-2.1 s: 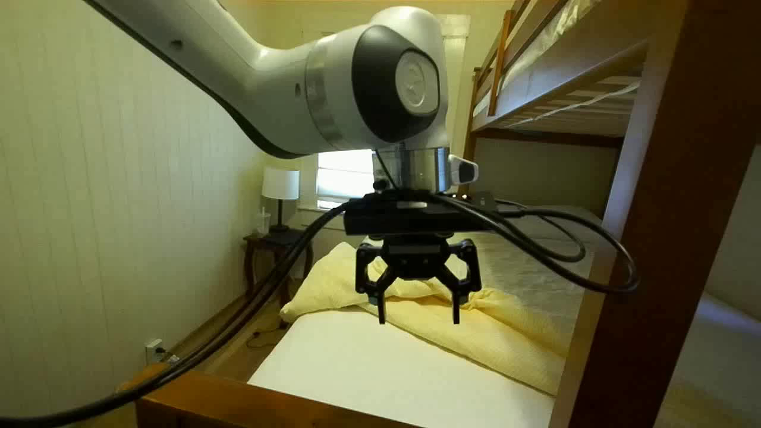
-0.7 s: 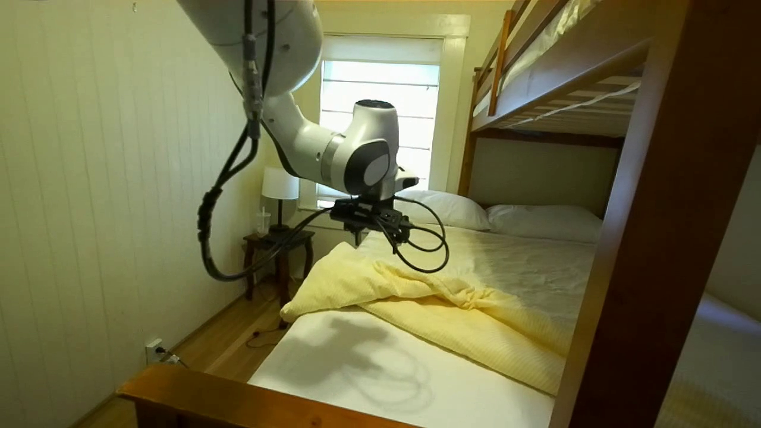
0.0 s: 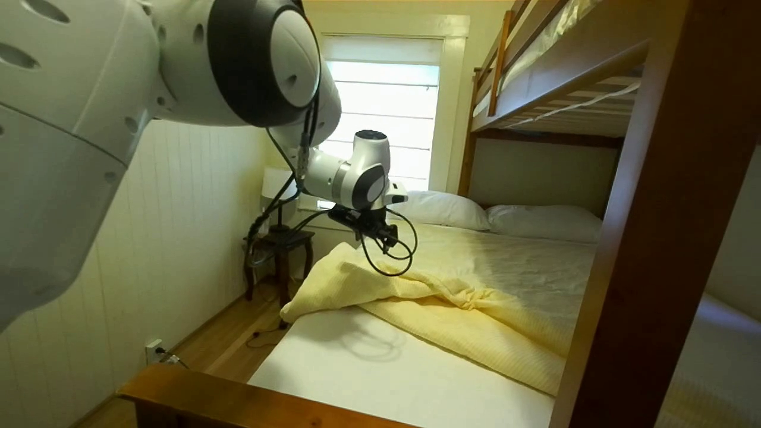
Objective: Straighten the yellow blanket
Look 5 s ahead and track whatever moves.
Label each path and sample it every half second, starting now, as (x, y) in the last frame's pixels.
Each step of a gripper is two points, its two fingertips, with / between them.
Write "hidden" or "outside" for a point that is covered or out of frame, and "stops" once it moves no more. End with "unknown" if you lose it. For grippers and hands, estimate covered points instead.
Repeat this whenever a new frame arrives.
gripper: (385, 251)/(360, 239) (386, 250)/(361, 238) (376, 263)/(352, 252) (369, 271)/(354, 265) (361, 269)/(359, 268) (356, 260)/(355, 259) (345, 239)/(345, 239) (325, 256)/(325, 256) (326, 257)/(326, 257) (319, 271)/(319, 270) (303, 297)/(302, 297)

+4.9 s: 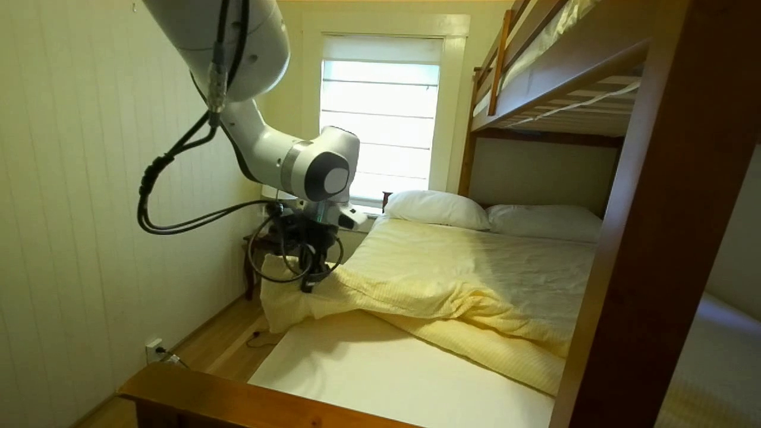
gripper: (307, 292)/(307, 292) (262, 340)/(262, 339) (232, 370)/(232, 369) (237, 358)/(243, 349) (331, 306)/(326, 294) (353, 308)/(344, 293) (427, 315)/(400, 299) (429, 316)/(400, 301) (442, 311)/(411, 297) (462, 311)/(431, 299) (449, 324)/(430, 316)

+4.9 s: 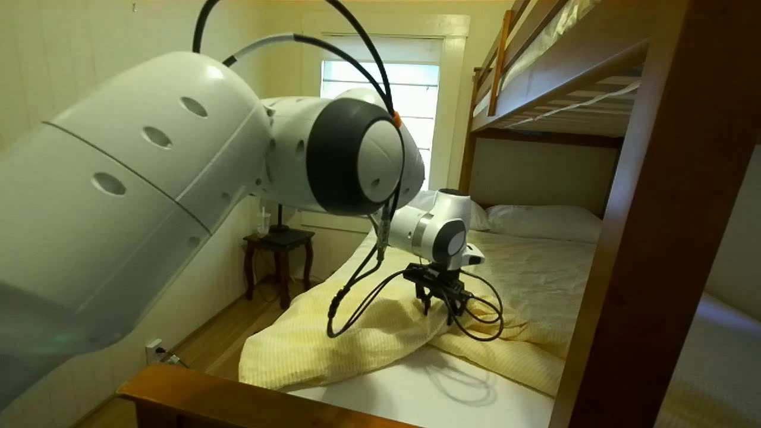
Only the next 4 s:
yellow blanket: (476, 309) (476, 309) (474, 309) (472, 312) (468, 320) (466, 325) stops
gripper: (450, 323)/(429, 314) (439, 323)/(433, 320) (433, 323)/(432, 322) (422, 331)/(420, 330) (389, 350)/(388, 349) (381, 369)/(380, 366) (458, 426)/(435, 406) (406, 313)/(377, 306) (360, 279)/(330, 272)

